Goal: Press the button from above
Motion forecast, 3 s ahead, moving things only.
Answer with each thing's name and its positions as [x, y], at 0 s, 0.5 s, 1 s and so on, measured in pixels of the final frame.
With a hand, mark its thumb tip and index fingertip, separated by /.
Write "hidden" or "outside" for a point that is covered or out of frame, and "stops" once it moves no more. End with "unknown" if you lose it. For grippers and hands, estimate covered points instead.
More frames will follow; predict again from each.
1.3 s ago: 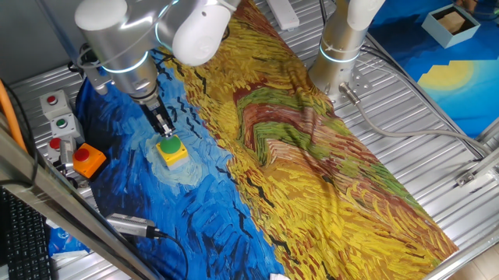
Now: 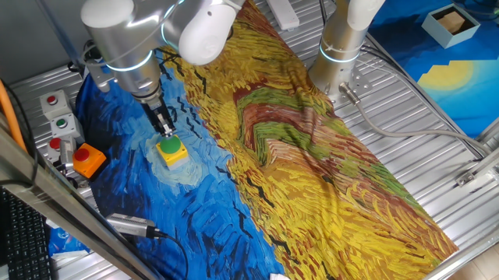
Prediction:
hand on the right: outside outside outside outside [473, 11]/[473, 23] [480, 25]/[476, 39] [475, 33]/[472, 43]

